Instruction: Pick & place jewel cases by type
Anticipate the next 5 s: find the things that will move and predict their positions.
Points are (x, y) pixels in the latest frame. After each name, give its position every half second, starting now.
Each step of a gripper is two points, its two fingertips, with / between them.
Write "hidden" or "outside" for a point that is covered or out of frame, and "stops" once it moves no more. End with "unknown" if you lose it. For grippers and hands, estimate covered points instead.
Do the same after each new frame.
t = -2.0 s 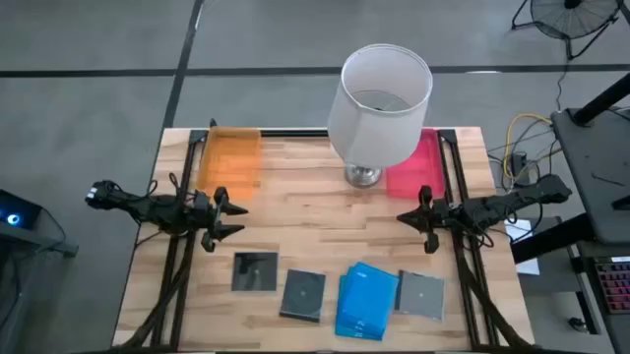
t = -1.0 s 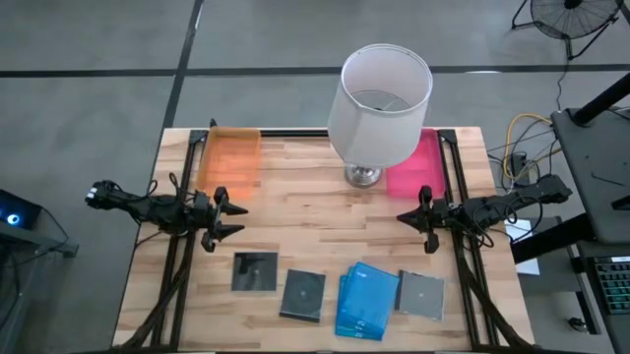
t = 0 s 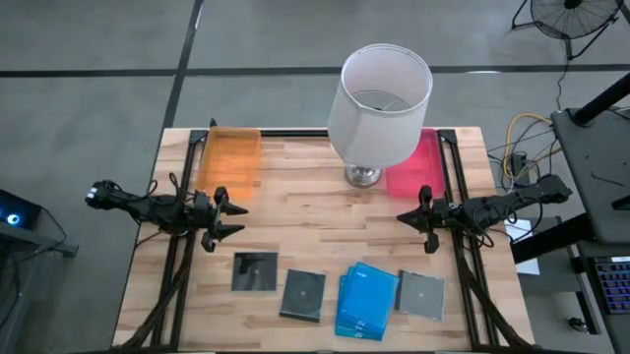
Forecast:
robot's left gripper: (250, 216)/(248, 229) (250, 216)/(248, 229) (250, 216)/(248, 229) (250, 216)/(248, 229) (250, 216)/(248, 229) (250, 216)/(248, 229) (250, 216)/(248, 229) (248, 212)/(244, 222) (248, 214)/(243, 219) (248, 215)/(243, 219) (243, 213)/(243, 213)
robot's right gripper: (396, 219)/(396, 219) (396, 219)/(396, 219) (396, 219)/(396, 219) (396, 219)/(396, 219) (396, 219)/(396, 219) (396, 219)/(396, 219) (396, 218)/(396, 218) (405, 197)/(405, 197) stops

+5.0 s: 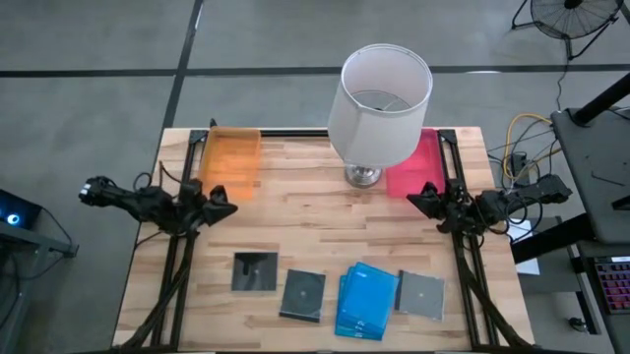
robot's left gripper: (243, 213)/(243, 213) (248, 209)/(248, 209) (261, 210)/(261, 210) (268, 217)/(268, 217) (269, 220)/(269, 220) (248, 204)/(248, 204) (251, 207)/(251, 207) (267, 216)/(267, 216) (283, 230)/(283, 230) (286, 238)/(286, 238) (294, 245)/(294, 245)
robot's right gripper: (406, 198)/(406, 198) (421, 185)/(421, 185) (401, 199)/(401, 199) (382, 218)/(382, 218) (381, 225)/(381, 225) (379, 220)/(379, 220) (389, 210)/(389, 210) (393, 216)/(393, 216) (393, 251)/(393, 251) (395, 286)/(395, 286) (397, 306)/(397, 306)

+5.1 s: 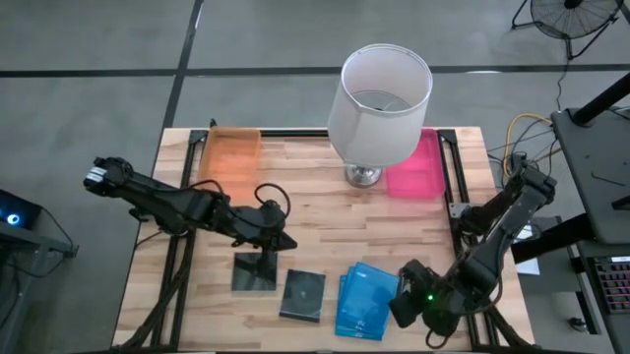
robot's left gripper: (296, 246)/(296, 246) (298, 248)/(298, 248) (305, 249)/(305, 249) (306, 245)/(306, 245) (307, 244)/(307, 244) (308, 244)/(308, 244) (309, 243)/(309, 243) (309, 238)/(309, 238) (310, 233)/(310, 233) (325, 246)/(325, 246) (334, 254)/(334, 258)
robot's right gripper: (397, 308)/(397, 308) (401, 304)/(402, 304) (414, 310)/(414, 310) (429, 294)/(429, 294) (426, 291)/(426, 291) (426, 291)/(426, 291) (425, 292)/(425, 292) (408, 283)/(408, 283) (398, 288)/(398, 288) (406, 301)/(406, 301) (408, 311)/(407, 308)

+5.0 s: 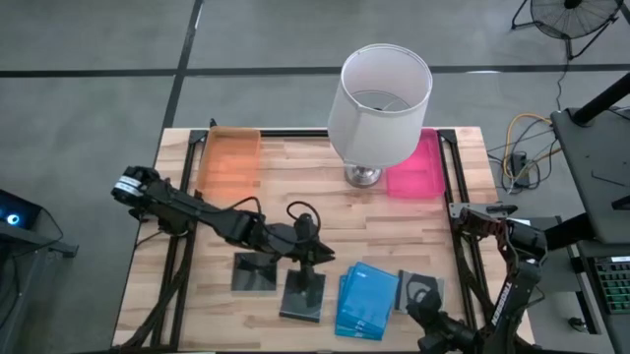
robot's left gripper: (334, 254)/(334, 258) (331, 256)/(333, 266) (334, 266)/(335, 275) (338, 271)/(340, 280) (348, 283)/(348, 284) stops
robot's right gripper: (408, 311)/(407, 308) (406, 314)/(403, 305) (404, 302)/(401, 293) (403, 302)/(400, 293) (403, 303)/(400, 295) (402, 307)/(399, 298) (398, 306)/(394, 299) (396, 302)/(392, 296) stops

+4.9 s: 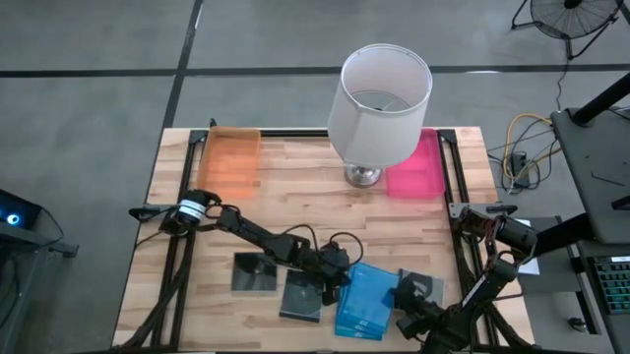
blue plastic disc case: (370, 293) (370, 293) (370, 293) (370, 292) (370, 291) (370, 290) (370, 289) (363, 276) (356, 262) (345, 250) (332, 240)
robot's left gripper: (350, 283)/(350, 283) (351, 283)/(351, 283) (352, 285)/(352, 285) (351, 285)/(351, 285) (351, 285)/(351, 285) (353, 286)/(353, 286) (357, 287)/(357, 287) (361, 258)/(361, 258) (334, 230)/(334, 230) (311, 220)/(311, 220) (295, 210)/(295, 210)
robot's right gripper: (394, 298)/(390, 291) (393, 300)/(389, 294) (391, 301)/(388, 294) (390, 302)/(388, 297) (388, 301)/(386, 297) (385, 299)/(384, 297) (387, 295)/(386, 294) (391, 287)/(391, 286) (378, 268)/(377, 267) (365, 250)/(365, 249) (357, 243)/(357, 242)

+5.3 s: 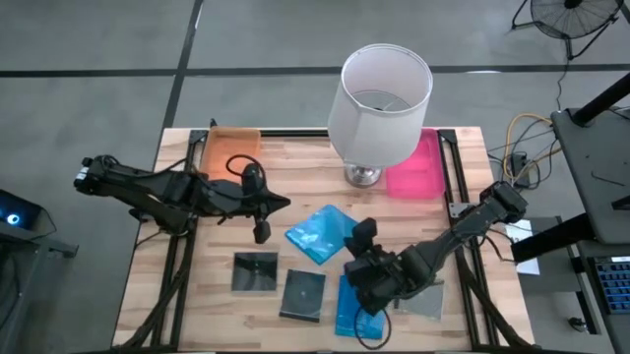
blue plastic disc case: (324, 234) (300, 224) (282, 211) (270, 194) (265, 184) (262, 176) (259, 168) (260, 176) (261, 188) (272, 192) (296, 184)
robot's left gripper: (289, 201)/(289, 201) (285, 197)/(285, 197) (268, 185)/(268, 185) (245, 175)/(245, 175) (245, 173)/(245, 173) (244, 169)/(244, 169) (243, 167)/(243, 167) (243, 167)/(243, 167) (233, 162)/(233, 162) (227, 160)/(227, 160) (246, 174)/(246, 174)
robot's right gripper: (345, 241)/(345, 240) (318, 232)/(318, 230) (303, 216)/(302, 215) (289, 197)/(288, 196) (283, 178)/(283, 177) (284, 166)/(283, 165) (281, 162)/(281, 161) (277, 184)/(277, 183) (280, 182)/(279, 181) (295, 204)/(295, 203) (332, 204)/(332, 202)

